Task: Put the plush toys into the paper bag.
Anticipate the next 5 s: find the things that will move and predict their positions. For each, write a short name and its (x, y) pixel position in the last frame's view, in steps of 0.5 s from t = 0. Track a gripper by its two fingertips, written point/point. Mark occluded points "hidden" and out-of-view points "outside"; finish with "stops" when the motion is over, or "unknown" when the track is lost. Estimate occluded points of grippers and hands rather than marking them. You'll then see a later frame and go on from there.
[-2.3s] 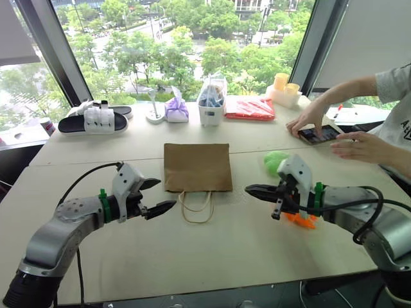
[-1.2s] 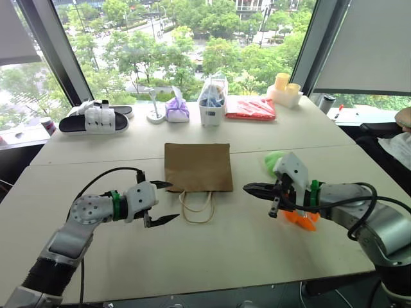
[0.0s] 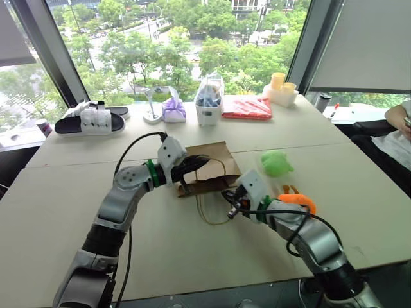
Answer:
brown paper bag: (206, 169) (202, 166) (197, 157) (204, 157) (217, 167) (221, 171) (218, 172) (217, 172) (213, 167) (206, 159) (204, 164)
orange plush toy: (299, 209) (299, 209) (299, 209) (299, 209) (300, 209) (302, 211) (303, 198) (262, 185) (223, 172) (206, 161) hidden
left gripper: (210, 159)/(209, 157) (204, 127)/(202, 126) (183, 90)/(181, 89) (203, 91)/(202, 89) (237, 112)/(235, 110) (241, 121)/(239, 120) (237, 123)/(235, 122) (238, 121)/(236, 120) (236, 117)/(234, 116) (223, 100)/(221, 98) (209, 94)/(207, 93)
right gripper: (221, 193)/(223, 191) (205, 181)/(207, 179) (205, 185)/(208, 183) (226, 167)/(228, 165) (260, 189)/(274, 177) (278, 211)/(300, 196) (286, 196)/(303, 185) (246, 180)/(259, 170) (208, 168)/(220, 158) (196, 159)/(206, 150) (215, 150)/(231, 135)

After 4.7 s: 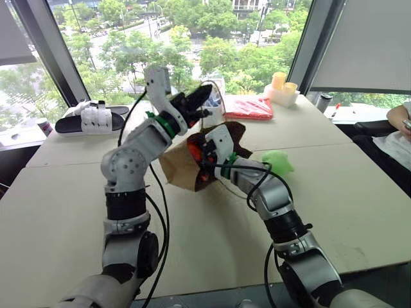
brown paper bag: (203, 157) (205, 168) (205, 169) (204, 166) (203, 165) (202, 165) (202, 164) (202, 163) (201, 161) (202, 161) (209, 162)
orange plush toy: (201, 160) hidden hidden hidden (199, 178) (199, 178) (198, 177) (197, 176) (196, 175) (197, 176) hidden
green plush toy: (278, 164) (278, 164) (278, 164) (277, 164) (277, 155) (240, 146) (214, 161) (209, 166) (208, 165) (209, 165) hidden
left gripper: (213, 85)/(211, 84) (207, 100)/(205, 99) (207, 101)/(205, 100) (204, 97)/(202, 96) (200, 98)/(198, 97) (199, 100)/(197, 98) (197, 98)/(196, 97) (193, 98)/(191, 97) (188, 96)/(186, 95) (188, 96)/(186, 94) (188, 103)/(186, 102)
right gripper: (192, 157)/(202, 148) (229, 144)/(250, 126) (260, 162)/(281, 149) (264, 165)/(280, 156) (265, 154)/(277, 147) (230, 145)/(239, 139) (207, 156)/(218, 147) (207, 149)/(222, 135) (245, 184)/(265, 170) (254, 184)/(258, 182) (251, 151)/(254, 148)

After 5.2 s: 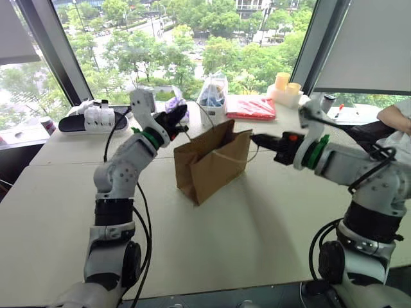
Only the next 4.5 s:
brown paper bag: (211, 162) (210, 163) (210, 162) (210, 162) (210, 162) (211, 163) (213, 164) (219, 180) (222, 192) (223, 194)
left gripper: (187, 106)/(186, 105) (198, 116)/(185, 117) (179, 140)/(163, 139) (185, 157)/(169, 152) (201, 171)/(183, 161) (203, 171)/(191, 163) (201, 169)/(196, 167) (199, 179)/(196, 176) (195, 191)/(192, 182) (188, 205)/(187, 184)
right gripper: (250, 137)/(252, 135) (243, 139)/(251, 136) (263, 110)/(267, 108) (243, 132)/(245, 129) (212, 167)/(214, 165) (224, 170)/(226, 168) (254, 162)/(256, 160) (276, 176)/(278, 174) (291, 187)/(293, 185) (288, 185)/(290, 183)

